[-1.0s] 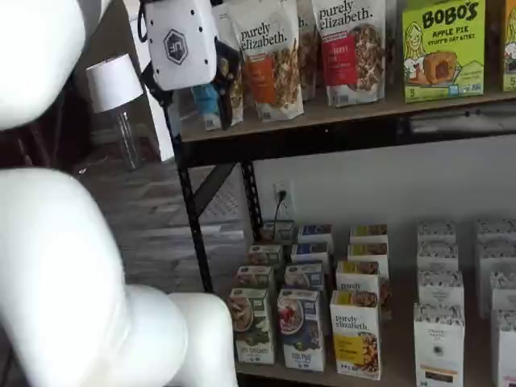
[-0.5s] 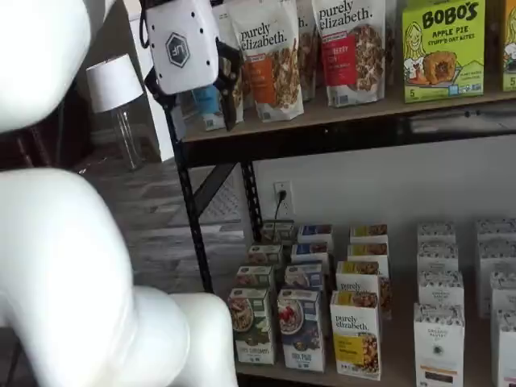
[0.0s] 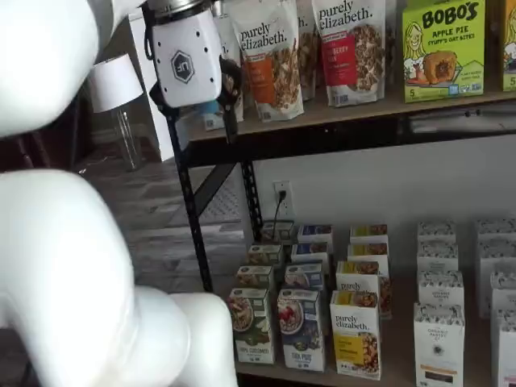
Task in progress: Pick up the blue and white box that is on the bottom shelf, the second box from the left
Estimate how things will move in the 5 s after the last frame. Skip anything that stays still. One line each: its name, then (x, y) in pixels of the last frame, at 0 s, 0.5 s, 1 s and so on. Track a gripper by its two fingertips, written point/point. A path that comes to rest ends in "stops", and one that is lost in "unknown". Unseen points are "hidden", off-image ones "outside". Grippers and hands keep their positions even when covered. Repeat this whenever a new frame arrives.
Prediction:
gripper: (185, 142)/(230, 136) (196, 173)/(238, 168) (205, 196)/(245, 193) (213, 218)/(252, 215) (223, 234)/(260, 232) (226, 245)/(261, 245) (230, 259)/(263, 259) (238, 269)/(270, 270) (244, 274)/(275, 275) (245, 274)/(276, 274) (252, 275)/(282, 275)

